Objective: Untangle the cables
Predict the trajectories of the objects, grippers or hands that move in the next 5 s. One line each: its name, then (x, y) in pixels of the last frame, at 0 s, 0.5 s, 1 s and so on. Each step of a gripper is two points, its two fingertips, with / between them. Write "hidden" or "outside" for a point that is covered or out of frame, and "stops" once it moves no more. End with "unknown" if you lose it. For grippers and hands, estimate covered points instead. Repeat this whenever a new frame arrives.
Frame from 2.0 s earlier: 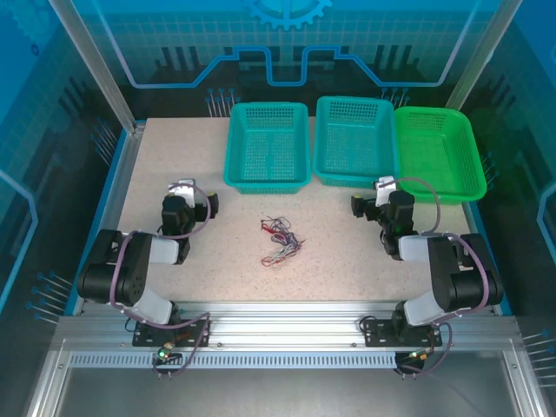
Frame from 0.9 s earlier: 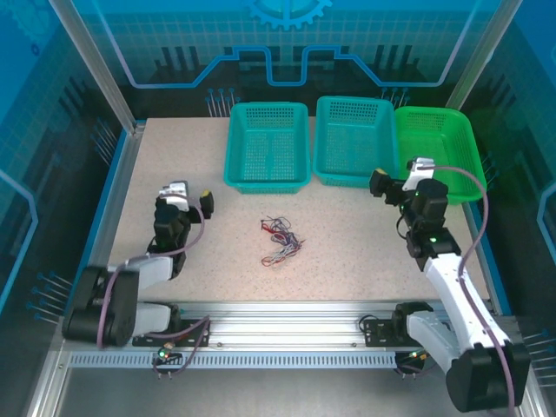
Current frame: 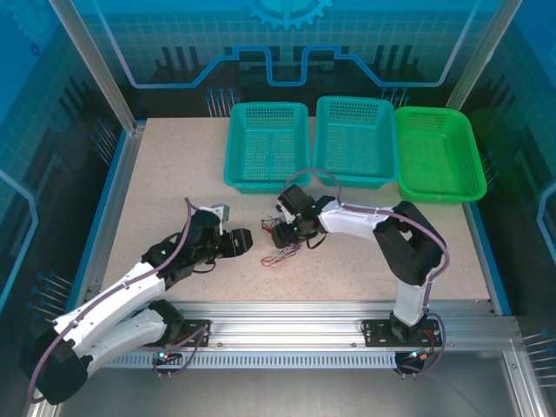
dark purple cable: (281, 230) (283, 229) (280, 229) (283, 224) (289, 219) (298, 218) (286, 219) (276, 221) (273, 225) (268, 222) (264, 220)
dark purple cable: (283, 235) (286, 235) (284, 235) (287, 231) (298, 228) (333, 232) (323, 234) (327, 230) (324, 220) (314, 214) (319, 221)
dark purple cable: (286, 241) (288, 242) (287, 242) (291, 238) (302, 237) (334, 241) (325, 241) (329, 237) (327, 228) (317, 222) (321, 228)
red cable: (275, 230) (277, 228) (273, 227) (277, 222) (292, 216) (330, 217) (321, 221) (322, 216) (313, 203) (301, 199) (302, 212)
red cable: (281, 255) (284, 259) (284, 263) (290, 262) (298, 257) (325, 252) (320, 255) (322, 247) (326, 242) (321, 236) (325, 243)
white cable: (284, 248) (288, 252) (290, 253) (296, 249) (306, 246) (333, 248) (325, 248) (328, 242) (330, 232) (321, 221) (326, 227)
robot's left gripper: (233, 239)/(249, 237) (233, 235)/(249, 230) (237, 225)/(251, 225) (265, 210)/(274, 222) (267, 207)/(268, 207) (240, 203)/(240, 203) (236, 207)/(237, 207) (180, 209)/(181, 209) (192, 220)/(204, 217) (262, 215)/(274, 227) (274, 210)/(274, 211)
robot's right gripper: (279, 241)/(295, 235) (289, 235)/(290, 235) (289, 235)/(290, 234) (291, 232)/(291, 232) (304, 222)/(305, 221) (336, 234)/(350, 233) (303, 229)/(321, 224) (346, 228)/(353, 228) (334, 217)/(335, 217) (319, 206)/(320, 205) (319, 210)/(319, 209)

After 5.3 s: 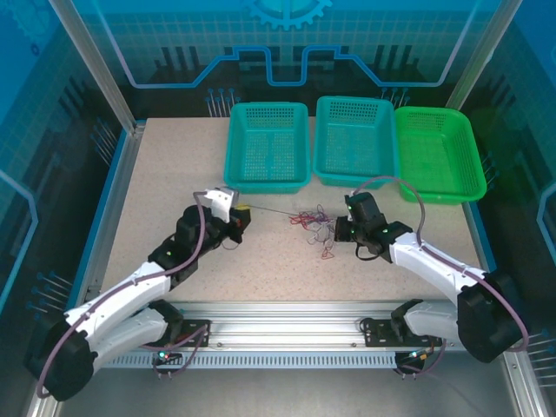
dark purple cable: (262, 218) (261, 227) (257, 227) (219, 234) (212, 240) (212, 239) (228, 231) (245, 224) (244, 237) (242, 251) (243, 251)
dark purple cable: (321, 225) (301, 237) (296, 238) (240, 242) (235, 242) (260, 239) (284, 227) (308, 215) stops
dark purple cable: (323, 232) (308, 243) (303, 244) (243, 248) (240, 247) (263, 245) (288, 232) (312, 220) stops
red cable: (303, 219) (286, 232) (281, 232) (227, 233) (223, 235) (241, 238) (266, 229) (292, 220) (298, 231) (293, 247) (292, 251)
red cable: (328, 248) (326, 247) (323, 249) (258, 259) (257, 258) (275, 257) (299, 246) (323, 235) (332, 233) (335, 233) (337, 232)
white cable: (328, 231) (316, 238) (311, 240) (255, 244) (251, 244) (271, 242) (295, 229) (319, 217) (325, 211) stops
robot's left gripper: (249, 206)/(249, 206) (253, 214)/(254, 215) (239, 213)/(239, 213) (196, 212)/(196, 212) (206, 218)/(206, 218) (191, 218)/(192, 217) (188, 223)/(189, 222) (218, 220)/(232, 221) (258, 209)/(273, 224) (274, 193)/(291, 214) (279, 194)/(294, 219)
robot's right gripper: (341, 225)/(342, 225) (314, 223)/(325, 220) (300, 226)/(317, 223) (352, 232)/(353, 232) (255, 233)/(271, 226) (274, 237)/(275, 237) (361, 214)/(362, 214) (344, 216)/(344, 216) (330, 211)/(330, 211) (330, 206)/(331, 206) (341, 202)/(342, 202)

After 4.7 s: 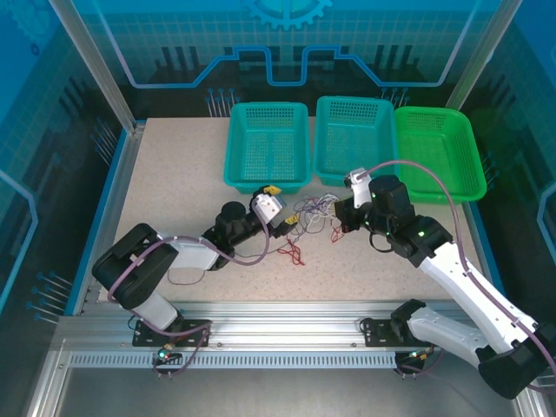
dark purple cable: (243, 253) (243, 250) (242, 245) (239, 241) (235, 243) (232, 244) (241, 238) (259, 227) (277, 160) (269, 136) (262, 147)
dark purple cable: (309, 212) (309, 212) (338, 216) (367, 221) (362, 223) (356, 225) stops
dark purple cable: (315, 216) (315, 216) (345, 219) (375, 224) (371, 227) (367, 230) stops
red cable: (337, 232) (337, 232) (358, 238) (380, 244) (376, 245) (372, 246) stops
white cable: (326, 207) (326, 207) (354, 216) (381, 227) (377, 230) (372, 233) stops
robot's left gripper: (280, 192)/(297, 214) (283, 198)/(297, 222) (296, 202)/(296, 202) (260, 177)/(261, 177) (277, 168)/(278, 168) (283, 162)/(284, 162) (243, 159)/(244, 160) (230, 204)/(251, 207) (205, 196)/(232, 209) (204, 204)/(231, 218) (207, 206)/(234, 219)
robot's right gripper: (336, 204)/(337, 203) (338, 202)/(339, 202) (338, 204)/(339, 203) (400, 237)/(401, 237) (327, 223)/(347, 221) (251, 235)/(269, 226) (264, 228)/(265, 228) (279, 196)/(280, 196) (285, 118)/(286, 117) (281, 55)/(281, 55) (263, 121)/(279, 123)

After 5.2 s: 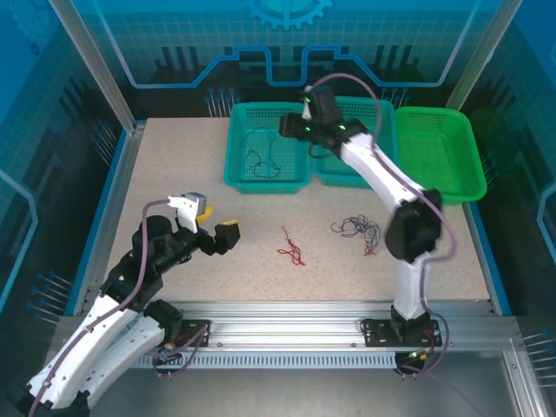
dark purple cable: (356, 228) (356, 228) (355, 228) (336, 221) (317, 214) (311, 211) (325, 214) (328, 218) (323, 224) (318, 234) (313, 244)
dark purple cable: (367, 232) (367, 232) (366, 232) (344, 226) (323, 220) (324, 220) (357, 229) (367, 237) (361, 243) (363, 245) (367, 244)
red cable: (371, 246) (370, 246) (367, 248) (352, 242) (337, 236) (340, 235) (370, 243) (379, 250) (373, 256) (378, 257) (388, 255)
white cable: (371, 234) (371, 234) (369, 234) (350, 226) (331, 218) (333, 218) (368, 230) (377, 238) (371, 242) (373, 241) (379, 239)
robot's left gripper: (213, 209)/(239, 220) (236, 206)/(259, 222) (240, 207)/(262, 221) (256, 210)/(278, 217) (277, 211)/(288, 213) (291, 214)/(297, 216) (275, 199)/(275, 199) (270, 209)/(270, 209) (268, 211)/(268, 211) (222, 202)/(222, 202) (225, 216)/(234, 214)
robot's right gripper: (284, 125)/(301, 128) (365, 200)/(385, 207) (362, 238)/(375, 243) (348, 224)/(349, 224) (330, 221)/(331, 220) (325, 219)/(326, 219) (376, 218)/(377, 219) (377, 239)/(388, 245) (358, 235)/(372, 240) (390, 246)/(393, 249) (386, 227)/(386, 227)

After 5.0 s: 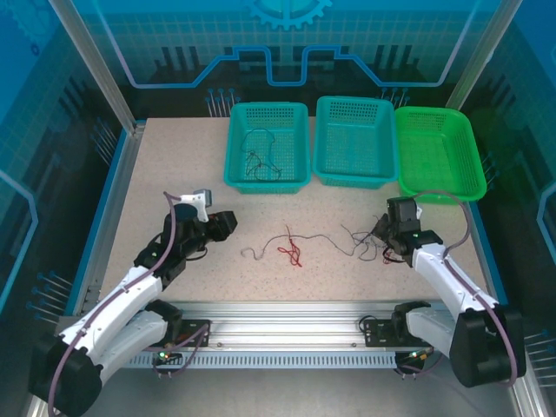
dark purple cable: (313, 244) (313, 243) (314, 242) (314, 243) (316, 244) (324, 245) (324, 245) (317, 245) (313, 244) stops
dark purple cable: (367, 244) (365, 242) (364, 240) (365, 240) (366, 242) (362, 254) (375, 263) (382, 263) (378, 259) (377, 258) (383, 263)
red cable: (388, 255) (388, 253) (386, 251) (386, 251) (386, 253) (387, 253) (401, 250) (404, 245) (394, 238) (392, 235) (379, 235)
white cable: (379, 239) (377, 234) (377, 232) (377, 233) (378, 236) (376, 242) (391, 245) (392, 239) (376, 229) (371, 224) (383, 230)
robot's left gripper: (224, 216)/(234, 214) (287, 229)/(297, 247) (327, 218)/(332, 248) (340, 227)/(337, 249) (334, 241)/(334, 242) (345, 237)/(345, 238) (303, 204)/(303, 205) (270, 181)/(274, 186) (346, 222)/(348, 250) (350, 239)/(351, 245) (349, 234)/(349, 234)
robot's right gripper: (386, 227)/(387, 228) (375, 209)/(376, 209) (373, 206)/(373, 207) (375, 209)/(375, 209) (379, 216)/(382, 218) (360, 239)/(368, 245) (386, 238)/(387, 240) (399, 241)/(400, 243) (381, 219)/(382, 220) (377, 214)/(379, 215) (377, 224)/(380, 226)

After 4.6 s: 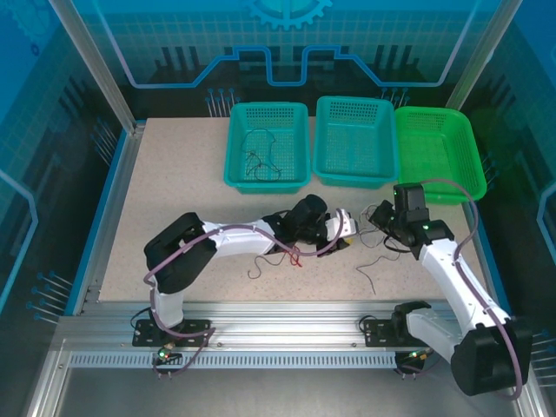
dark purple cable: (312, 244) (308, 247) (292, 219) (276, 186) (266, 147) (261, 157) (265, 162) stops
dark purple cable: (377, 258) (385, 264) (388, 265) (390, 266) (389, 267) (388, 268) (385, 265) (379, 260) (371, 251) (364, 241) (360, 225)
red cable: (392, 235) (375, 235) (390, 236) (400, 235) (388, 232) (385, 235) (378, 233) (366, 232) (350, 232) (341, 232) (342, 231)
white cable: (371, 223) (386, 232) (397, 233) (405, 233) (400, 228) (397, 229) (390, 226) (378, 218) (362, 207) (356, 200) (381, 212)
robot's left gripper: (351, 241)/(351, 241) (346, 232)/(346, 232) (330, 200)/(331, 200) (289, 120)/(290, 121) (270, 85)/(271, 85) (270, 103)/(273, 104) (263, 128)/(288, 138) (325, 205)/(335, 235) (341, 216)/(352, 237) (338, 190)/(347, 200) (341, 203)/(341, 203)
robot's right gripper: (377, 215)/(378, 216) (386, 230)/(391, 234) (404, 236)/(409, 240) (412, 241)/(412, 242) (405, 226)/(408, 229) (401, 229)/(404, 233) (397, 225)/(400, 228) (383, 216)/(384, 216) (368, 206)/(368, 207) (358, 201)/(359, 201) (379, 199)/(381, 200)

